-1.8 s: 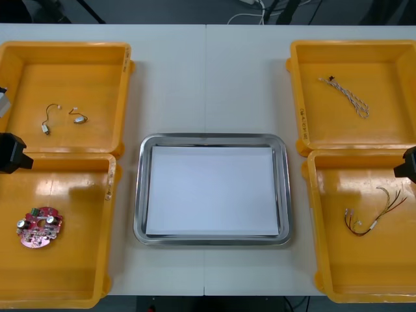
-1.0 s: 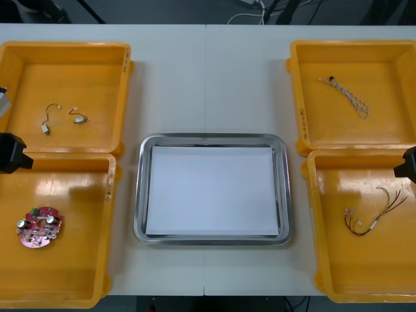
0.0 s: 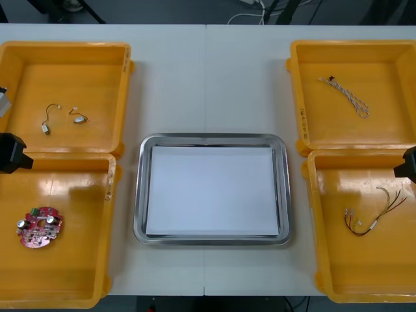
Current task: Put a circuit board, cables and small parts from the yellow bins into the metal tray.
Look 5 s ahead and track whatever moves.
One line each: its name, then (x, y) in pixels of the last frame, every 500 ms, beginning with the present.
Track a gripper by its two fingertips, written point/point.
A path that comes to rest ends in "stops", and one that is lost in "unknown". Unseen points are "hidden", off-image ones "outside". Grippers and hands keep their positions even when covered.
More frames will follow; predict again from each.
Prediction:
robot's left gripper: (32, 165)/(8, 165) (32, 165)/(8, 165) (32, 165)/(8, 165) (32, 165)/(8, 165) (32, 165)/(8, 165) (29, 168)/(4, 168) (32, 172)/(9, 172) (35, 184)/(13, 185) (43, 195)/(22, 195) (50, 201)/(29, 202) (52, 206)/(32, 206)
robot's right gripper: (394, 174)/outside (394, 174)/outside (394, 174)/outside (394, 174)/outside (394, 174)/outside (395, 174)/outside (402, 176)/outside (390, 189)/(414, 195) (380, 210)/(402, 219) (372, 218)/(392, 231) (371, 219)/(390, 233)

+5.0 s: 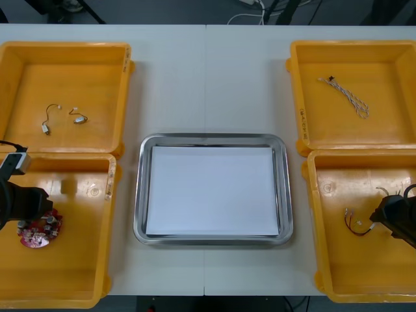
red circuit board: (40, 227) (40, 227) (41, 226) (38, 230) (26, 228) (35, 211) (62, 189) (93, 184) (127, 191) (151, 196) (159, 200)
multicoloured wire harness: (376, 213) (376, 212) (375, 212) (375, 211) (385, 198) (395, 183) (402, 171) (391, 164) (369, 161) (353, 160) (346, 162)
robot's left gripper: (52, 206)/(32, 206) (49, 211)/(28, 211) (40, 211)/(37, 211) (39, 211)/(36, 211) (23, 215)/(20, 215) (15, 194)/(12, 193) (49, 170)/(45, 169) (101, 159)/(97, 159) (126, 174)/(123, 173) (152, 177)/(149, 176) (158, 179)/(155, 179)
robot's right gripper: (371, 219)/(390, 233) (360, 217)/(377, 232) (364, 222)/(371, 227) (367, 224)/(368, 225) (391, 208)/(391, 208) (401, 192)/(401, 193) (412, 174)/(412, 174) outside (383, 166)/(384, 166) (355, 167)/(356, 167) (344, 172)/(344, 172)

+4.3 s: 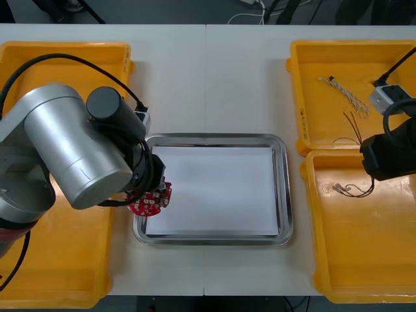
red circuit board: (148, 195) (156, 198) (163, 201) (171, 205) (171, 208) stops
multicoloured wire harness: (356, 159) (349, 161) (342, 164) (335, 166) (335, 166) (335, 166) (334, 167) (323, 173) (278, 196) (256, 207) (248, 210)
robot's left gripper: (144, 175)/(140, 175) (157, 179)/(154, 179) (163, 180)/(160, 179) (167, 186)/(164, 185) (165, 194)/(162, 193) (177, 191)/(156, 189) (177, 191)/(157, 189) (163, 190)/(141, 189) (142, 149)/(119, 147) (106, 136)/(83, 136) (71, 120)/(48, 119)
robot's right gripper: (365, 166)/(366, 166) (349, 170)/(349, 170) (342, 173)/(343, 173) (343, 173)/(343, 173) (343, 173)/(343, 172) (343, 173)/(344, 172) (343, 173)/(344, 172) (332, 179)/(332, 179) (284, 196)/(284, 196) (268, 207)/(268, 206) (258, 202)/(258, 202)

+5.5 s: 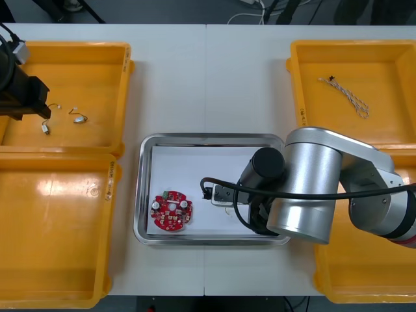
small silver motor with long wire: (49, 120) (49, 120) (49, 120) (49, 120) (49, 120) (49, 120) (49, 120) (50, 120) (52, 121) (54, 120) (57, 112)
robot's left gripper: (48, 116)/(24, 118) (36, 117)/(12, 117) (36, 109)/(14, 110) (37, 111)/(16, 113) (42, 117)/(23, 120) (51, 125)/(32, 127) (58, 125)/(39, 127) (58, 126)/(40, 128) (51, 126)/(47, 127) (53, 128)/(49, 129) (55, 119)/(50, 118)
robot's right gripper: (258, 205)/(258, 204) (255, 208)/(255, 208) (250, 213)/(251, 198) (250, 215)/(251, 193) (268, 199)/(273, 178) (283, 157)/(294, 137) (334, 122)/(351, 108) (382, 108)/(405, 100) (396, 112)/outside (385, 97)/(408, 95) (378, 87)/(400, 87)

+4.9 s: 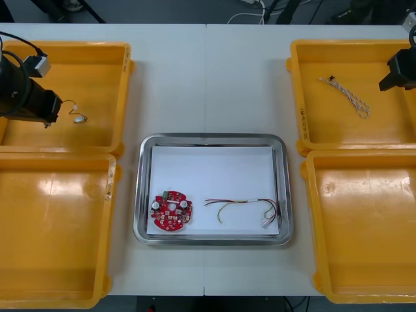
small silver motor with long wire: (57, 114) (60, 107) (95, 113) (135, 129) hidden hidden hidden hidden (179, 161) stops
robot's left gripper: (54, 120)/(50, 119) (57, 113)/(52, 112) (92, 117)/(87, 116) (132, 134)/(127, 134) (159, 152)/(154, 152) (167, 158)/(163, 158) (169, 160)/(165, 160) (178, 159)/(158, 160) (178, 158)/(158, 159) (151, 145)/(129, 149) (114, 130)/(91, 131)
robot's right gripper: (380, 89)/(402, 88) (371, 81)/(392, 81) (366, 80)/(387, 79) (360, 88)/(379, 83) (353, 92)/(367, 83) (350, 94)/(364, 83) (344, 97)/(358, 87) (338, 93)/(352, 85) (337, 97)/(351, 88) (335, 97)/(346, 92) (340, 95)/(340, 95)

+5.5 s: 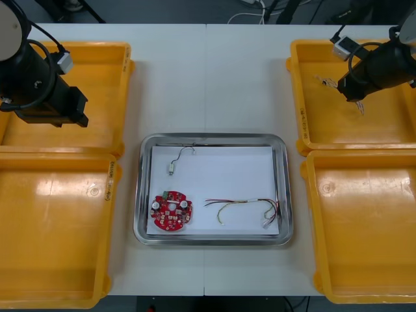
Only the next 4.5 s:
twisted white cable: (343, 94) (354, 91) (378, 85) (366, 75) (327, 99) (305, 117) (283, 135) (267, 149) (251, 156) (245, 162)
robot's left gripper: (86, 124)/(64, 125) (75, 114)/(54, 115) (74, 109)/(54, 110) (80, 117)/(60, 117) (84, 121)/(65, 121) (86, 122)/(68, 121) (89, 122)/(71, 121) (85, 121)/(77, 121) (83, 120)/(80, 120) (79, 125)/(75, 124)
robot's right gripper: (339, 90)/(339, 90) (349, 88)/(349, 88) (372, 82)/(373, 82) (359, 72)/(359, 72) (318, 96)/(318, 96) (295, 124)/(295, 124) (271, 130)/(271, 130) (255, 144)/(255, 144) (242, 151)/(242, 151) (240, 158)/(240, 158)

